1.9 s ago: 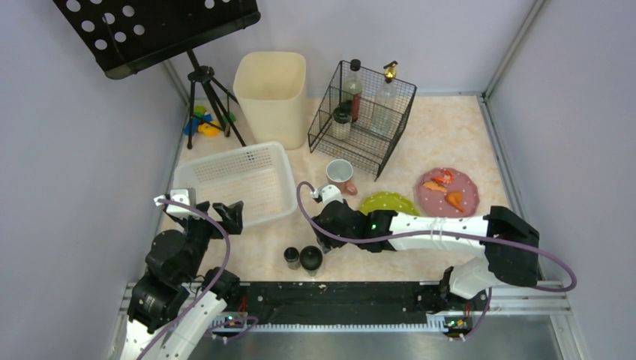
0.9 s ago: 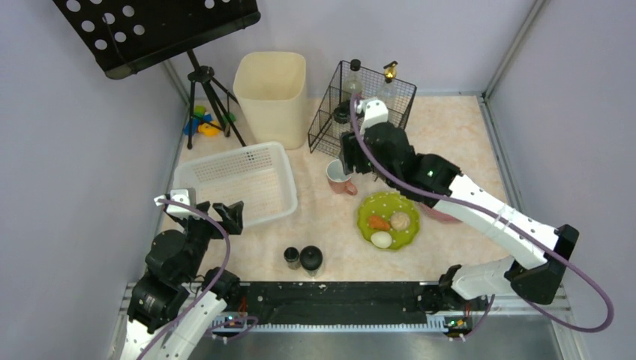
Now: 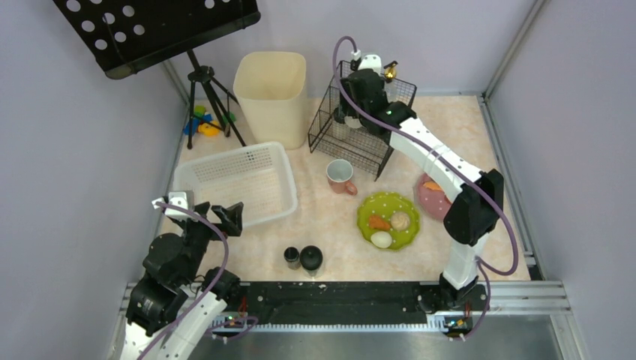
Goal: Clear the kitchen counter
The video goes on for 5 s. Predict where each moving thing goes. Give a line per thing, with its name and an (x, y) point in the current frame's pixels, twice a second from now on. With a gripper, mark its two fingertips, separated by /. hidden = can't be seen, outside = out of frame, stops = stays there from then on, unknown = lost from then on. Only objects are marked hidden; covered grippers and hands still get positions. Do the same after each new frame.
black-lidded glass jar A: (354, 113) (362, 110) (361, 117) (363, 123) (361, 128) stops
robot's right gripper: (346, 103)/(367, 102) (354, 93)/(375, 95) (354, 104)/(374, 106) (359, 110)/(378, 113) (356, 118)/(373, 122) (353, 118)/(372, 122) (348, 117)/(370, 121) (343, 106)/(369, 108) (333, 169)/(356, 158) (320, 237)/(331, 207) (319, 272)/(318, 240)

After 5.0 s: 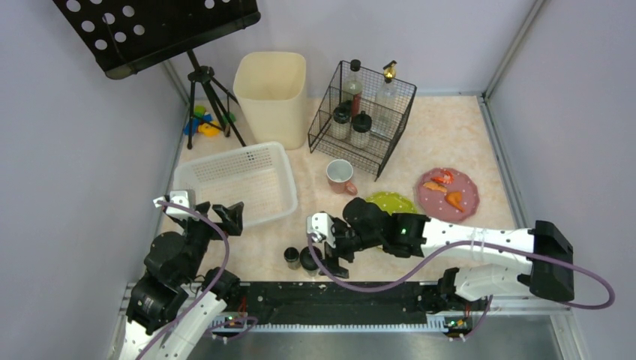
black-lidded glass jar B: (311, 261) (311, 261) (311, 261) (311, 261) (318, 250) (330, 229) (362, 156) (354, 144) (346, 135) (341, 136) (336, 137)
robot's right gripper: (319, 272)/(318, 240) (312, 277)/(309, 244) (309, 278)/(307, 247) (308, 275)/(307, 251) (309, 271)/(309, 249) (319, 234)/(327, 212) (352, 148)/(373, 139) (347, 137)/(367, 132) (339, 123)/(359, 121) (330, 126)/(349, 126) (323, 128)/(341, 130)

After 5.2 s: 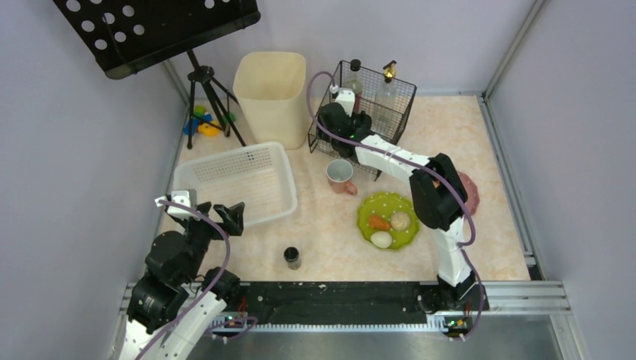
small spice shaker: (292, 258) (292, 258) (292, 258) (292, 258) (292, 258) (292, 258) (292, 258) (296, 249) (321, 207) (358, 150) (353, 140)
robot's right gripper: (321, 128)/(340, 130) (313, 124)/(337, 125) (327, 122)/(354, 120) (313, 213)/(329, 193) (298, 270)/(306, 242) (285, 272)/(294, 244) (287, 263)/(292, 250) (289, 255)/(295, 242) (315, 202)/(326, 191) (360, 133)/(374, 131) (349, 128)/(362, 126)

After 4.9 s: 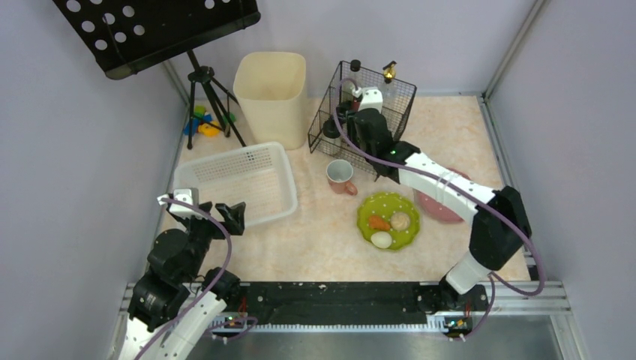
black-lidded glass jar A: hidden hidden hidden hidden (361, 128) (361, 128) (362, 130) (364, 131) (374, 128) (402, 115) (421, 113)
black-lidded glass jar B: (331, 137) (331, 137) (331, 137) (331, 137) (331, 137) (331, 137) (333, 139) (336, 141) (347, 139) (374, 123) (393, 120)
small spice shaker: (353, 140) hidden hidden (354, 142) (354, 142) (354, 142) (356, 144) (359, 145) (371, 141) (398, 129) (416, 126)
black wire rack: (362, 118) (362, 118) (362, 118) (362, 118) (362, 118) (362, 118) (362, 120) (362, 121) (373, 118) (403, 106) (424, 105)
black-capped sauce bottle: (353, 92) (353, 92) (353, 92) (353, 92) (353, 92) (353, 92) (352, 94) (352, 95) (360, 92) (392, 79) (415, 77)
clear bottle with gold spout: (385, 101) (385, 101) (385, 101) (385, 101) (385, 101) (385, 101) (385, 102) (386, 102) (396, 98) (426, 88) (449, 86)
black-lidded glass jar C: (341, 122) (341, 122) (341, 122) (341, 122) (341, 122) (341, 122) (341, 124) (342, 126) (352, 123) (381, 109) (401, 107)
robot's right gripper: (352, 128)/(365, 127) (349, 132)/(361, 131) (346, 134)/(364, 133) (349, 124)/(371, 124) (381, 126)/(403, 129) (392, 130)/(413, 136) (391, 126)/(404, 131) (401, 131)/(402, 131) (410, 126)/(411, 126) (437, 118)/(438, 118) (459, 118)/(463, 121)

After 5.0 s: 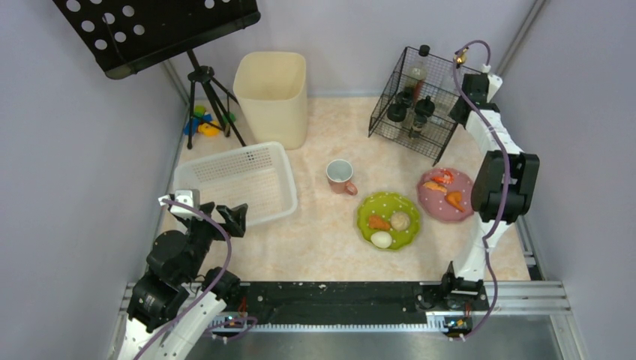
cream waste bin: (272, 98) (272, 98) (272, 98) (272, 98) (272, 98) (272, 98) (273, 98) (275, 99) (278, 100) (284, 104) (292, 106)
robot's right gripper: (458, 116)/(466, 121) (458, 100)/(477, 112) (394, 68)/(415, 76) (315, 56)/(335, 61) (294, 79)/(313, 82) (294, 81)/(312, 83) (298, 85)/(310, 86) (300, 86)/(308, 85) (308, 91)/(314, 90) (319, 93)/(320, 93) (332, 98)/(333, 98)

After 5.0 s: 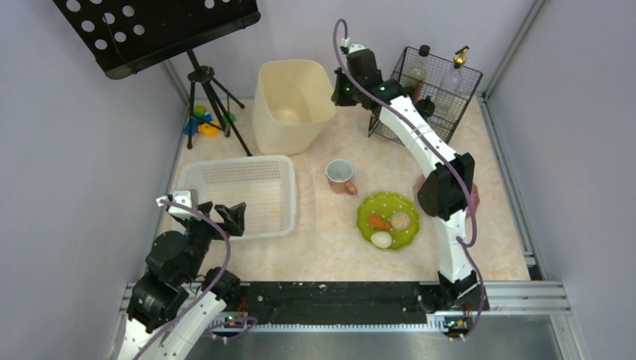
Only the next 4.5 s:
cream waste bin: (292, 106) (311, 116) (325, 127) (333, 130) stops
pink mug: (341, 176) (341, 176) (347, 182) (351, 196) stops
robot's right gripper: (333, 99)/(334, 99) (344, 93)/(345, 93) (362, 109)/(363, 109) (363, 108)/(371, 107) (361, 110)/(382, 109) (385, 147)/(407, 144) (369, 193)/(386, 188) (359, 189)/(372, 185) (355, 190)/(364, 187) (359, 189)/(361, 188)

